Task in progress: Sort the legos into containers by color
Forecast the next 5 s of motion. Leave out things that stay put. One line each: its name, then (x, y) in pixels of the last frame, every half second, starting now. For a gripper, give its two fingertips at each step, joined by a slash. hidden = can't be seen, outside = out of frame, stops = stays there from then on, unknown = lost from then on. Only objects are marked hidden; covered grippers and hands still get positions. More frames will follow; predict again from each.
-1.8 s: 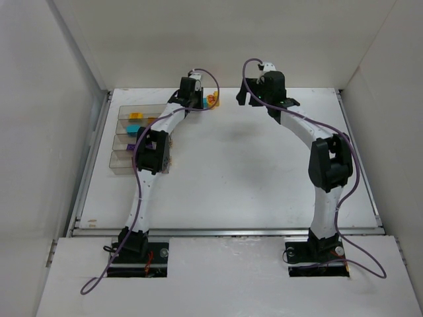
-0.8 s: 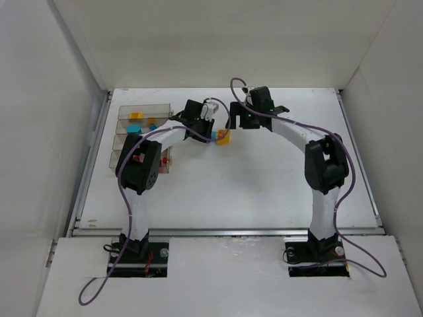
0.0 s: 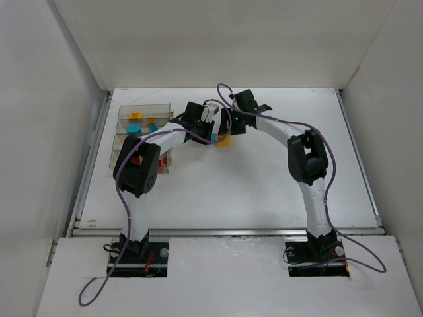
yellow rectangular lego brick: (226, 140) (227, 140) (251, 175) (262, 193) stops
robot's left gripper: (207, 140)/(210, 141) (206, 139)/(209, 140) (200, 139)/(204, 140) (196, 141)/(206, 146) (201, 124)/(216, 141) (243, 118)/(252, 143) (253, 129)/(264, 150) (255, 164)/(271, 181) (254, 186)/(269, 204) (253, 189)/(266, 204) (265, 190)/(270, 195)
robot's right gripper: (219, 134)/(229, 134) (222, 134)/(229, 134) (239, 136)/(239, 136) (238, 134)/(253, 133) (274, 117)/(295, 123) (315, 108)/(338, 121) (330, 111)/(356, 124) (318, 113)/(341, 125) (316, 118)/(339, 130) (314, 122)/(337, 134) (311, 126)/(335, 136)

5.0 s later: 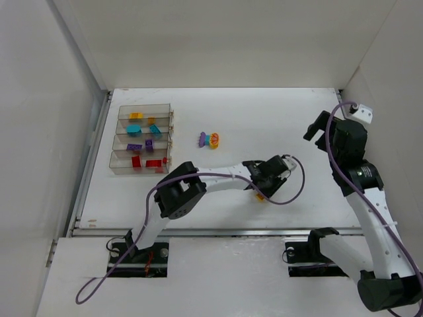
yellow rectangular lego brick: (262, 193) (229, 156) hidden hidden (158, 114) (165, 113) hidden (165, 113) stops
robot's left gripper: (265, 190)/(270, 195) (231, 149)/(237, 153) (154, 80)/(161, 80) (149, 94)/(155, 94) (152, 108)/(160, 108) (150, 106)/(167, 107) (186, 103)/(192, 125) (211, 133)/(209, 153) (209, 129)/(209, 148) (208, 133)/(207, 145) (209, 132)/(210, 139)
robot's right gripper: (311, 126)/(335, 136) (302, 110)/(324, 119) (240, 90)/(260, 93) (232, 90)/(251, 92) (235, 91)/(254, 93) (237, 90)/(257, 92) (232, 109)/(250, 106) (237, 119)/(254, 115) stops

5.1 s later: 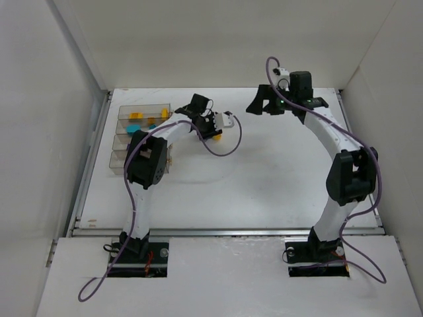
rounded yellow lego with orange pattern: (217, 133) (231, 109) (231, 110) (232, 110) (231, 110) (231, 112) (242, 113) (248, 111) (253, 115) (249, 121) (245, 123)
rounded purple lego: hidden (219, 116) (219, 117) (219, 118) (219, 118) (218, 120) (207, 138) (197, 153) (194, 155) stops
robot's left gripper: (210, 130)/(212, 137) (222, 105)/(225, 113) (222, 106)/(226, 114) (222, 107)/(226, 115) (222, 107)/(225, 115) (221, 110)/(224, 116) (210, 129)/(214, 136) (205, 145)/(209, 152) (217, 127)/(224, 140) (233, 114)/(232, 133) (241, 117)/(239, 136)
robot's right gripper: (246, 110)/(261, 110) (234, 107)/(246, 108) (232, 110)/(243, 112) (242, 104)/(253, 107) (227, 109)/(235, 111) (227, 110)/(229, 111) (241, 113)/(244, 115) (247, 111)/(251, 113) (251, 116)/(256, 115) (249, 126)/(249, 118) (240, 135)/(239, 126)

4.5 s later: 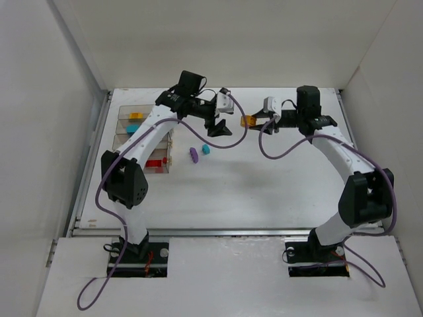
rounded yellow lego with orange pattern: (249, 122) (244, 124) (240, 126) (207, 116) (163, 107) (153, 109) (153, 110) (155, 113) hidden (155, 113) (155, 113)
robot's left gripper: (233, 114)/(232, 133) (241, 117)/(240, 136) (238, 124)/(238, 132) (199, 109)/(203, 115) (156, 112)/(162, 116) (148, 103)/(154, 106) (144, 108)/(157, 114) (147, 100)/(163, 113) (195, 114)/(197, 133) (208, 140)/(200, 154) (212, 143)/(207, 153)
robot's right gripper: (248, 127)/(249, 118) (240, 135)/(239, 126) (240, 133)/(239, 123) (240, 139)/(241, 115) (234, 129)/(241, 110) (230, 128)/(237, 109) (228, 125)/(236, 106) (234, 113)/(248, 96) (253, 89)/(276, 80) (259, 95)/(283, 87) (257, 97)/(280, 89)

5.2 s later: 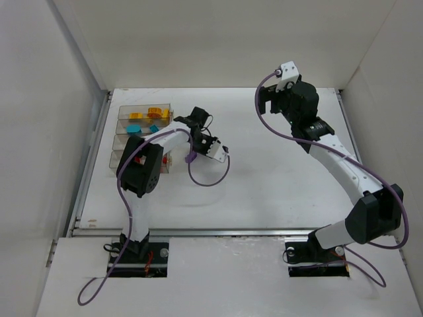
rounded purple lego: (191, 156) (191, 156) (191, 156) (191, 156) (191, 156) (191, 156) (191, 153) (191, 145) (190, 137) (181, 138) (168, 143)
robot's left gripper: (210, 149)/(208, 153) (210, 124)/(210, 129) (154, 102)/(159, 104) (148, 118)/(153, 119) (143, 117)/(155, 121) (165, 112)/(179, 129) (192, 141)/(203, 159) (189, 151)/(194, 157) (193, 136)/(196, 139) (169, 118)/(173, 120) (152, 131)/(161, 136)
robot's right gripper: (257, 97)/(280, 89) (253, 99)/(275, 90) (243, 104)/(263, 96) (242, 103)/(262, 94) (242, 103)/(262, 94) (243, 102)/(263, 94) (244, 105)/(264, 97) stops

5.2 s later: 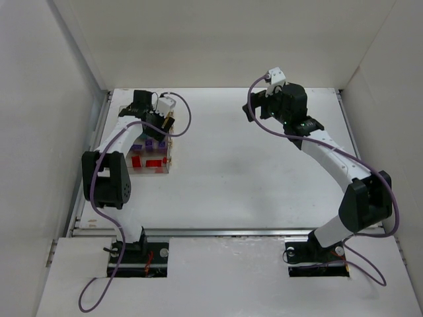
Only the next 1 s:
robot's left gripper: (150, 129)/(164, 138) (80, 88)/(104, 85) (32, 107)/(59, 96)
robot's right gripper: (243, 107)/(263, 98) (270, 93)/(294, 93) (329, 82)/(351, 97)

